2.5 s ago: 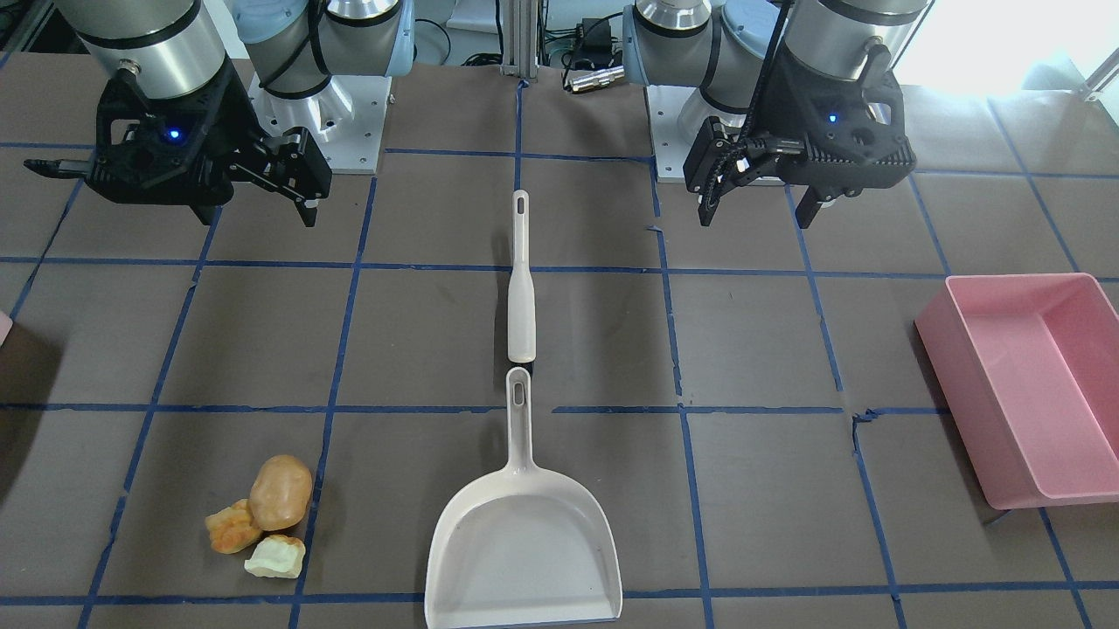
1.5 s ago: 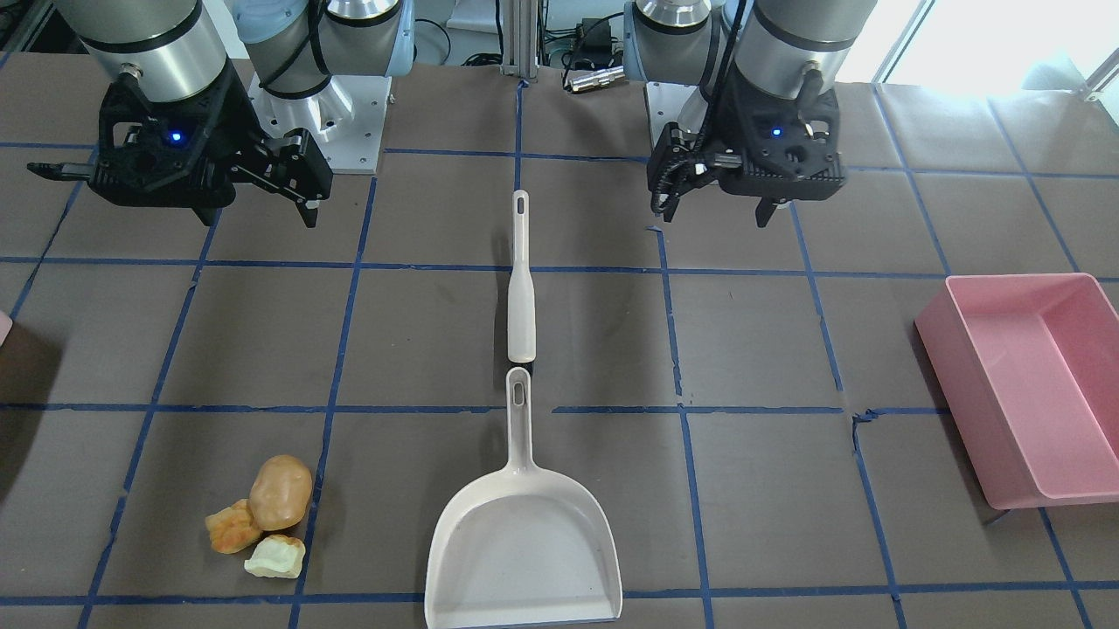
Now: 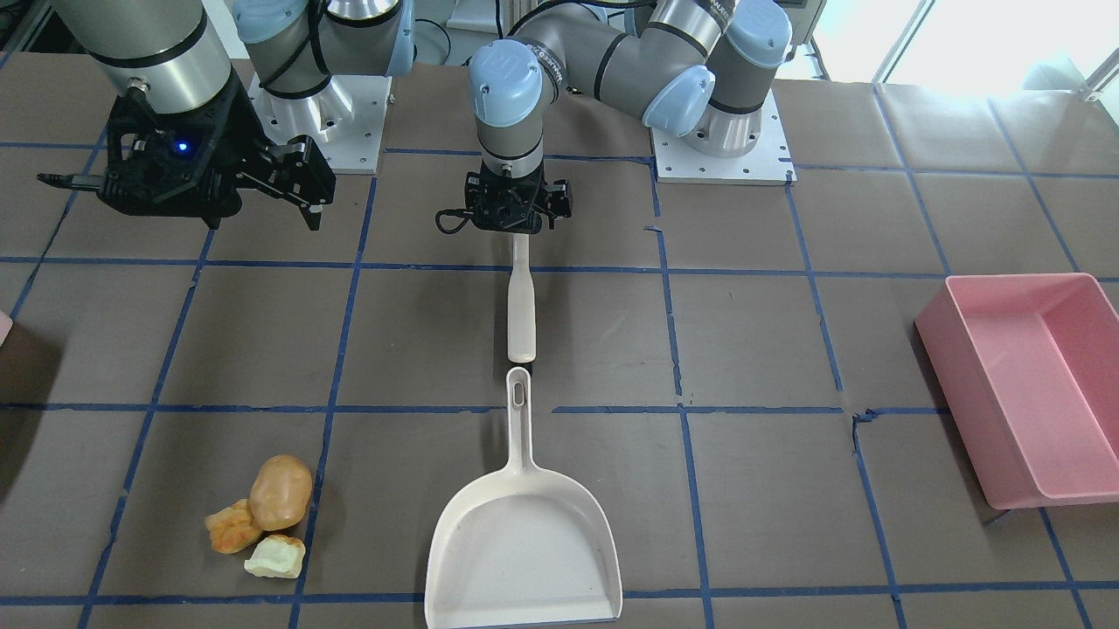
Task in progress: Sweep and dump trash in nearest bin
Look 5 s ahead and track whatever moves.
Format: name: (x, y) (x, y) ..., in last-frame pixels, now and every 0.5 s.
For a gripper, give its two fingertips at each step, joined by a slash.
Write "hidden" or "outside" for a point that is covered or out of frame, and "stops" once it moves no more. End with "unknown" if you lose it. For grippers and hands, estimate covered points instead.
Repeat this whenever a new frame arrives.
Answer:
white hand brush with dark bristles: (521, 285) (521, 285) (525, 282) (536, 275) (547, 267) (582, 261) (648, 262) (677, 273) (706, 284) (729, 298) (735, 316)
robot's left gripper: (550, 224)/(495, 219) (540, 225)/(494, 220) (532, 225)/(502, 222) (523, 223)/(510, 222) (536, 202)/(523, 201) (577, 176)/(562, 176) (657, 161)/(640, 160) (721, 154)/(703, 151) (725, 169)/(707, 166) (739, 196)/(720, 193) (741, 209)/(721, 205)
robot's right gripper: (314, 224)/(222, 223) (314, 226)/(222, 225) (314, 227)/(222, 225) (314, 227)/(222, 225) (317, 229)/(226, 228) (327, 232)/(237, 232) (389, 281)/(302, 282) (481, 354)/(402, 358) (542, 390)/(471, 397) (552, 403)/(485, 410) (549, 402)/(487, 406)

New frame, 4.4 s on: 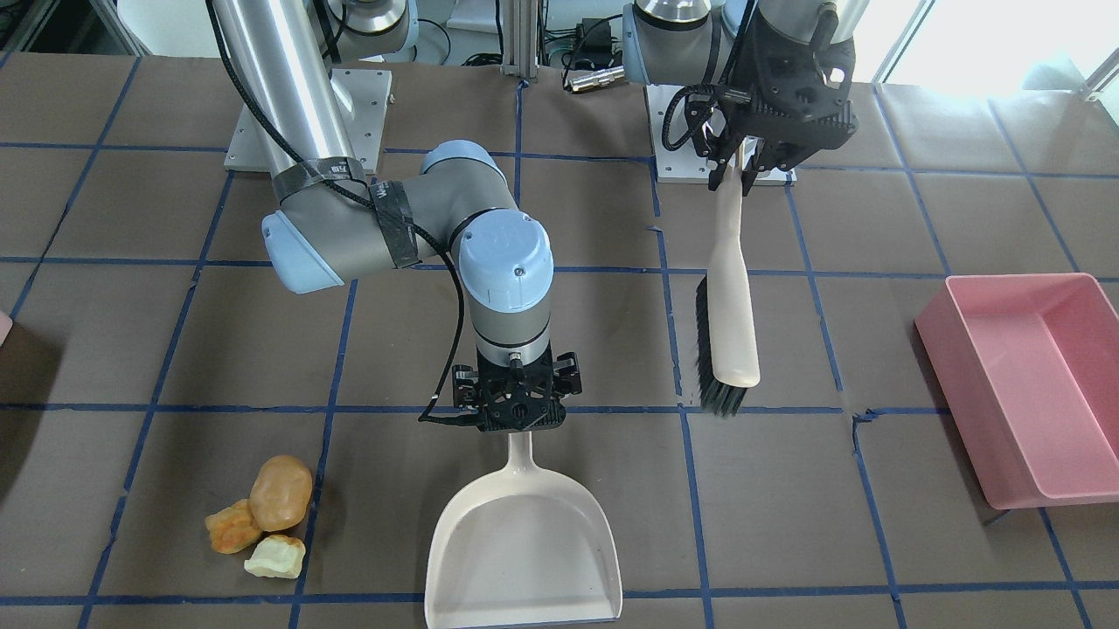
white hand brush with dark bristles: (727, 292) (735, 314) (732, 313) (728, 309) (727, 305) (740, 300) (726, 289) (718, 294) (713, 304) (638, 352) (548, 410)
white dustpan: (523, 531) (523, 531) (523, 531) (523, 531) (523, 531) (521, 533) (479, 531) (382, 511) (264, 484) (170, 465) (82, 449)
robot's left gripper: (734, 191)/(715, 188) (744, 206)/(725, 203) (735, 211)/(716, 207) (736, 206)/(717, 203) (737, 200)/(718, 197) (750, 193)/(731, 190) (743, 185)/(724, 182) (739, 180)/(720, 178) (726, 191)/(708, 189) (673, 221)/(655, 219) (581, 284)/(563, 282)
robot's right gripper: (553, 405)/(486, 412) (549, 402)/(487, 406) (549, 402)/(490, 406) (545, 403)/(493, 405) (535, 401)/(502, 402) (526, 403)/(503, 405) (469, 403)/(444, 408) (362, 380)/(335, 390) (184, 344)/(155, 361) (4, 336)/outside outside

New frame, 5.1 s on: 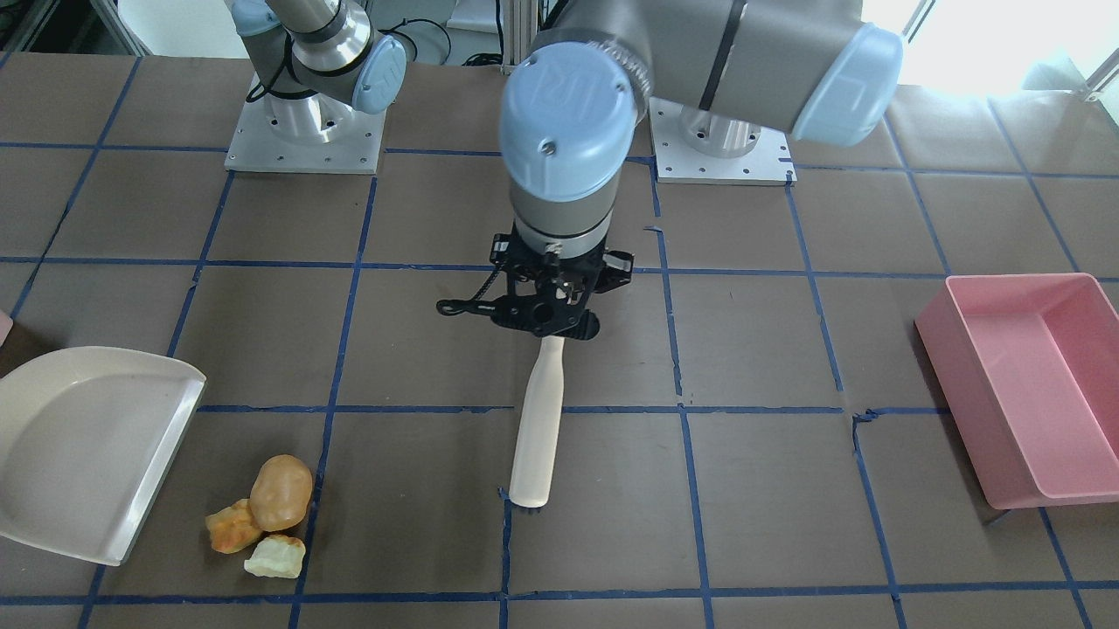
white hand brush with dark bristles: (539, 416) (487, 437) (435, 459) (383, 480) (369, 468) (353, 465) (330, 462) (319, 465) (312, 470) (300, 476) (271, 483)
white dustpan: (73, 447) (90, 464) (107, 481) (124, 498) (131, 498) (133, 501) stops
brown potato: (280, 491) (280, 491) (280, 491) (280, 491) (280, 491) (280, 491) (280, 491) (277, 491) (272, 492) (262, 490) (235, 481)
orange-crusted bread chunk: (233, 526) (233, 526) (233, 526) (233, 526) (233, 526) (233, 526) (233, 526) (231, 527) (229, 528) (223, 530) (208, 534)
pale yellow food chunk: (274, 557) (274, 557) (274, 557) (274, 557) (274, 557) (274, 557) (274, 557) (274, 557) (273, 557) (265, 558) (237, 562)
robot's left gripper: (569, 291)/(552, 288) (476, 337)/(460, 336) (419, 372)/(404, 373) (379, 382)/(364, 386) (357, 374)/(343, 379) (343, 373)/(329, 378) (329, 371)/(314, 375) (319, 374)/(305, 378) (317, 377)/(303, 380) (316, 383)/(301, 385) (305, 387)/(290, 387)

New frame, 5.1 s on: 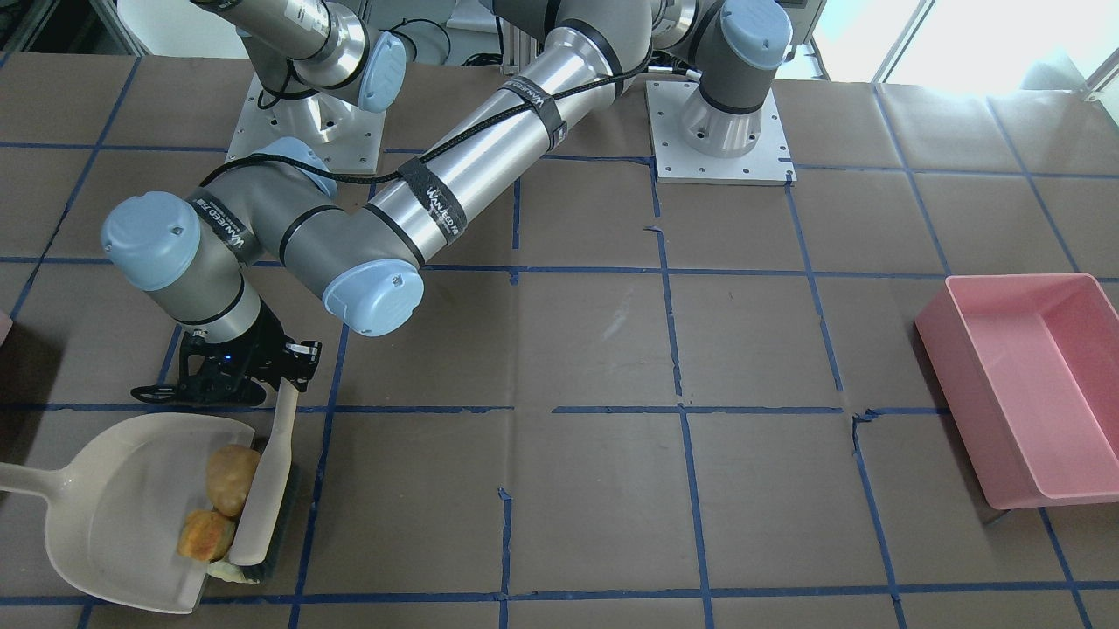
white hand brush with dark bristles: (268, 484) (224, 460) (180, 435) (156, 426) (188, 451) (234, 451) (281, 451) (278, 445) (257, 438) (235, 430) (289, 397)
brown potato: (233, 480) (197, 475) (161, 470) (136, 466) (141, 463) (146, 463) (151, 463) stops
orange-crusted bread chunk: (206, 535) (190, 528) (174, 522) (163, 518) (166, 519) (167, 516) (168, 514) (154, 515) (135, 516) (116, 517) (110, 517)
pale yellow food chunk: (234, 563) (240, 551) (246, 540) (250, 531) (250, 531) (248, 531) (247, 531) (225, 527) (195, 520) (166, 514) (161, 510)
robot's left gripper: (303, 386)/(289, 386) (284, 380)/(272, 376) (269, 372)/(259, 364) (243, 346)/(234, 336) (279, 362)/(264, 357) (328, 370)/(312, 371) (327, 364)/(312, 363) (301, 369)/(287, 365) (284, 367)/(273, 360) (295, 357)/(283, 350) (341, 327)/(328, 321)

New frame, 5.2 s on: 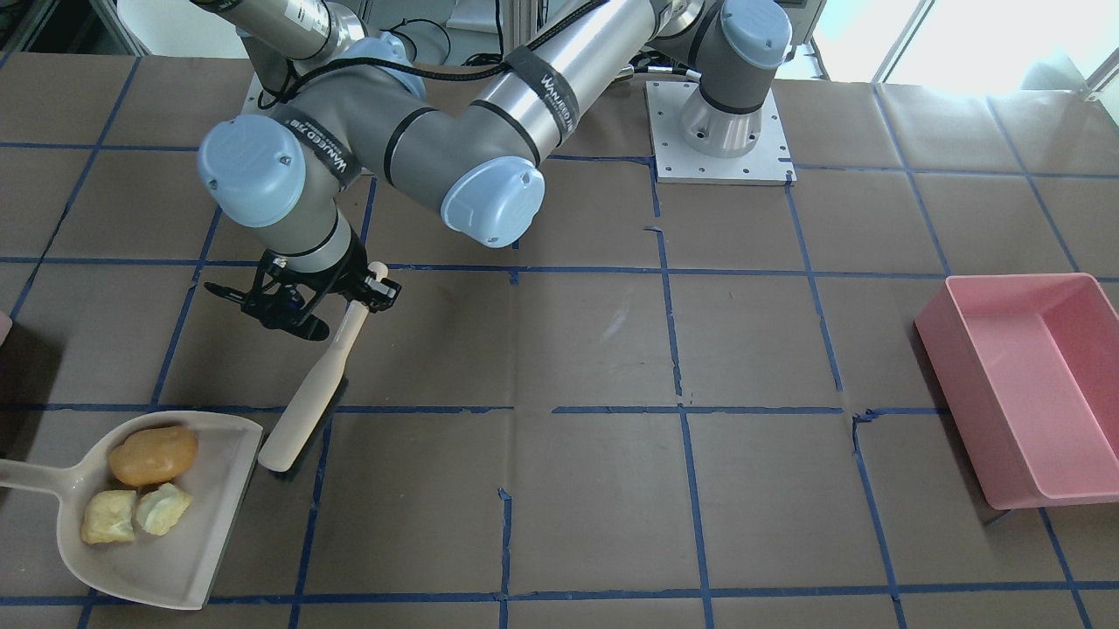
white hand brush with dark bristles: (320, 381) (409, 346) (498, 310) (512, 309) (510, 315) stops
white dustpan: (143, 507) (95, 494) (47, 481) hidden hidden hidden hidden hidden hidden hidden hidden
brown potato: (152, 456) (103, 439) (54, 422) hidden hidden hidden hidden hidden hidden hidden hidden
orange-crusted bread chunk: (110, 517) (61, 496) (11, 476) hidden hidden hidden hidden hidden hidden hidden hidden
pale yellow food chunk: (163, 508) (103, 496) (42, 483) hidden hidden hidden hidden hidden hidden hidden hidden
robot's left gripper: (376, 304)/(362, 299) (479, 240)/(466, 237) (523, 221)/(510, 220) (525, 225)/(513, 225) (518, 240)/(505, 239) (519, 243)/(506, 243) (518, 248)/(505, 248) (532, 247)/(492, 247) (532, 249)/(489, 249) (572, 266)/(506, 263) (673, 278)/(594, 271)

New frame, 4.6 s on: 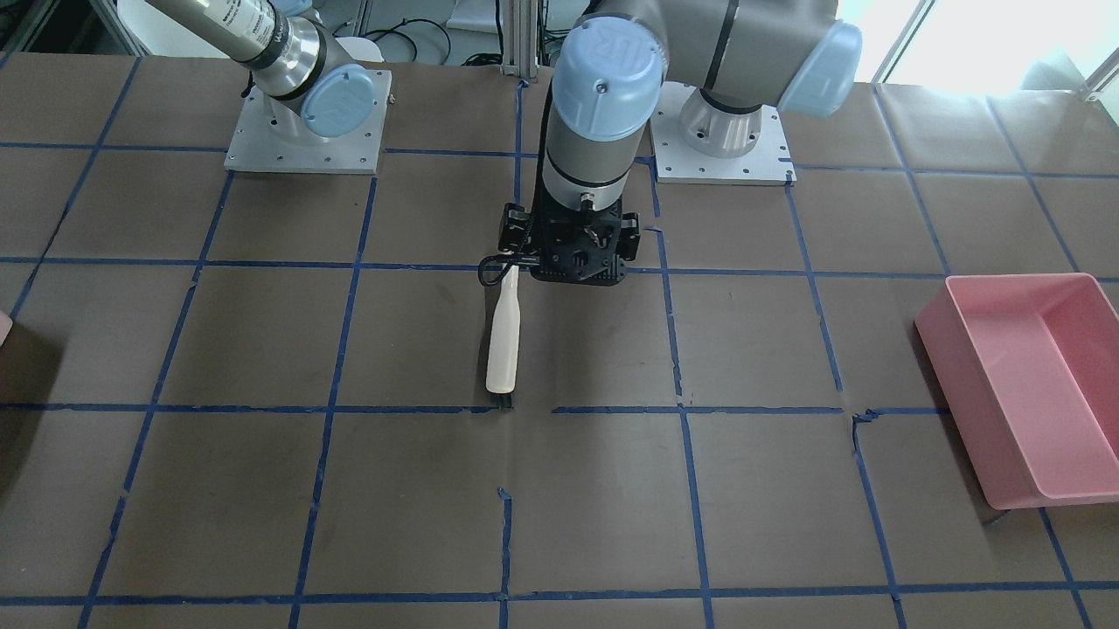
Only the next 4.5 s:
white dustpan: hidden hidden hidden (19, 446) (85, 514) (191, 535) (293, 545) (396, 555) (490, 564) (498, 561)
robot's left gripper: (597, 269)/(527, 264) (697, 271)/(616, 265) (743, 253)/(660, 251) (753, 237)/(667, 235) (754, 230)/(668, 228) stops
robot's right gripper: outside outside outside outside outside (144, 379)/(110, 391) (283, 385)/(252, 394) (411, 409)/(384, 415) (476, 425)/(451, 429) (502, 424)/(477, 425)

